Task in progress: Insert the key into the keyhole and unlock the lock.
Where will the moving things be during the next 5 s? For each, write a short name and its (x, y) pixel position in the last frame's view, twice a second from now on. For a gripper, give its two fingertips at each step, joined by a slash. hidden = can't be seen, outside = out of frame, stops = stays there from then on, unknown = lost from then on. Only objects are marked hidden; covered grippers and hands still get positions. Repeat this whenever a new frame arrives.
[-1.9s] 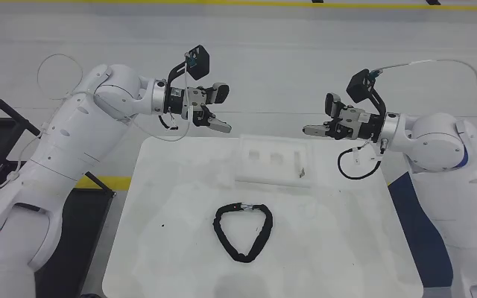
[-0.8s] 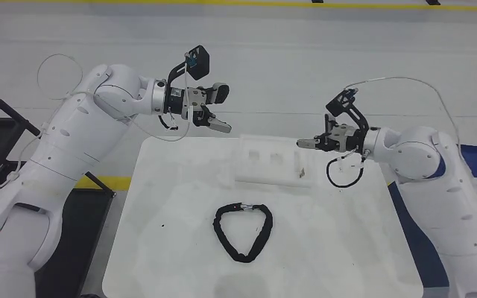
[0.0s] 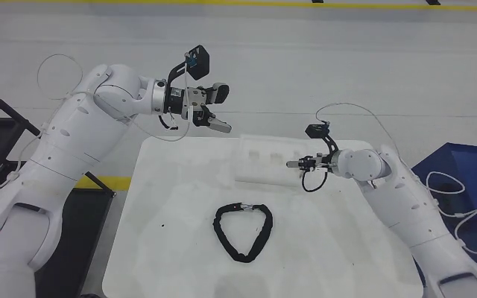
small metal key: (302, 174) (302, 174) (302, 174) (302, 174) (303, 171) (300, 161) (297, 152) (299, 145) stops
robot's right gripper: (286, 165)/(315, 162) (282, 174)/(309, 169) (290, 173)/(309, 171) (294, 176)/(305, 174) (300, 174)/(301, 174) (301, 160)/(302, 160) (294, 151)/(295, 151) (296, 147)/(296, 147) (299, 141)/(300, 141) stops

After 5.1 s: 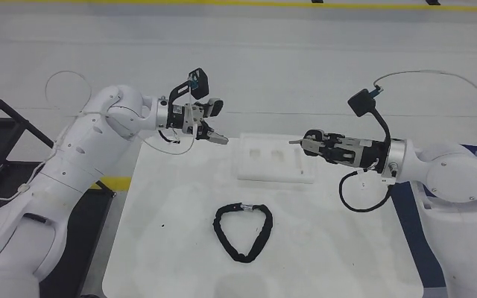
small metal key: (300, 142) (300, 142) (300, 142) (300, 142) (300, 142) (300, 142) (300, 142) (300, 142) (300, 142) (299, 144) (294, 156)
black chain lock: (243, 230) (243, 230) (243, 230) (243, 230) (243, 230) (243, 230) (243, 230) (243, 230) (243, 230) (247, 227) (255, 213)
robot's left gripper: (222, 105)/(228, 143) (232, 147)/(234, 186) (240, 164)/(238, 203) (240, 167)/(238, 206) (242, 168)/(240, 207) (246, 179)/(240, 219) (247, 186)/(239, 225) (249, 193)/(243, 224) (247, 204)/(246, 212) (255, 200)/(254, 203) (267, 179)/(267, 183)
robot's right gripper: (300, 143)/(300, 143) (300, 143)/(300, 143) (300, 143)/(300, 143) (300, 143)/(300, 143) (300, 143)/(300, 143) (300, 143)/(300, 143) (300, 143)/(300, 143) (300, 143)/(300, 143) (300, 143)/(300, 143) (300, 143)/(300, 143) (290, 161)/(291, 161)

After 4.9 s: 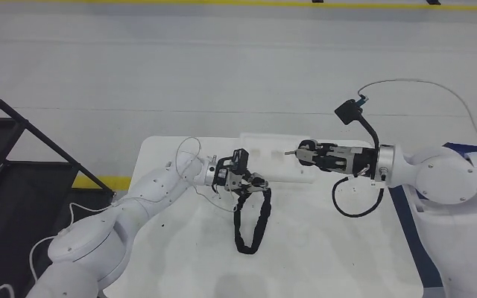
small metal key: (296, 153) (290, 163) (287, 167) (285, 167) (287, 167) (285, 165) (285, 165) (283, 165) (282, 165) (280, 165) (277, 166)
black chain lock: (252, 218) (263, 199) (264, 188) (264, 185) (267, 189) (270, 186) (269, 183) (268, 184) (269, 185) stops
robot's left gripper: (265, 184)/(264, 187) (270, 174)/(270, 177) (270, 167)/(270, 172) (269, 165)/(269, 169) (274, 163)/(275, 167) (275, 162)/(276, 167) stops
robot's right gripper: (294, 153)/(295, 153) (288, 163)/(289, 163) (285, 168)/(286, 168) (285, 168)/(286, 167) (285, 169)/(286, 169) (284, 164)/(285, 165) (284, 165)/(284, 165) (283, 165)/(284, 165) (281, 165)/(281, 165) stops

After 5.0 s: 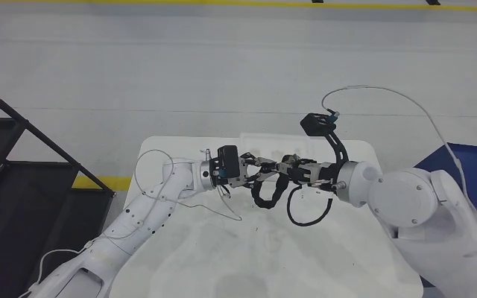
small metal key: (277, 166) (277, 164) (280, 157) (282, 150) (283, 156) (281, 164) hidden hidden hidden (277, 180) (277, 180)
black chain lock: (269, 188) (268, 187) (266, 188) (264, 186) (264, 190) (265, 193) (265, 195) (266, 193) (268, 192) (265, 196) (265, 198)
robot's left gripper: (278, 164)/(278, 168) (277, 164)/(278, 168) (270, 161)/(271, 165) (271, 156)/(272, 159) (272, 163)/(272, 166) (275, 167)/(275, 170) (278, 171)/(279, 174) (279, 170)/(279, 174) (277, 169)/(277, 172) (276, 177)/(276, 181) (276, 181)/(276, 184)
robot's right gripper: (278, 167)/(278, 166) (267, 165)/(291, 162) (271, 186)/(299, 155) (277, 192)/(300, 154) (286, 199)/(301, 148) (278, 204)/(291, 149) (274, 206)/(284, 150) (272, 211)/(279, 155) (274, 208)/(278, 152) (281, 194)/(283, 156) (281, 180)/(282, 170)

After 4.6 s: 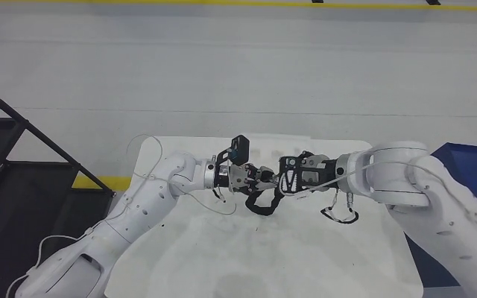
small metal key: (277, 180) (277, 180) (277, 180) (279, 179) (280, 178) (279, 173) (275, 155) (276, 154) (272, 167) (268, 180) (267, 202)
black chain lock: (265, 197) (265, 198) (266, 198) (266, 199) (266, 199) (266, 197) (265, 189) (268, 188) (269, 196) (269, 203) (269, 209)
robot's left gripper: (276, 179)/(276, 182) (276, 181)/(276, 184) (276, 182)/(276, 185) (277, 182)/(277, 185) (277, 180)/(277, 184) (277, 178)/(277, 182) (269, 159)/(270, 163) (274, 159)/(274, 162) (271, 154)/(271, 158) (261, 178)/(262, 182) (258, 193)/(258, 196)
robot's right gripper: (281, 188)/(283, 160) (280, 180)/(281, 170) (277, 179)/(278, 171) (277, 177)/(277, 176) (280, 176)/(280, 175) (277, 175)/(281, 169) (283, 194)/(302, 152) (269, 200)/(283, 161) (273, 180)/(274, 179) (287, 197)/(287, 195) (288, 213)/(299, 172)

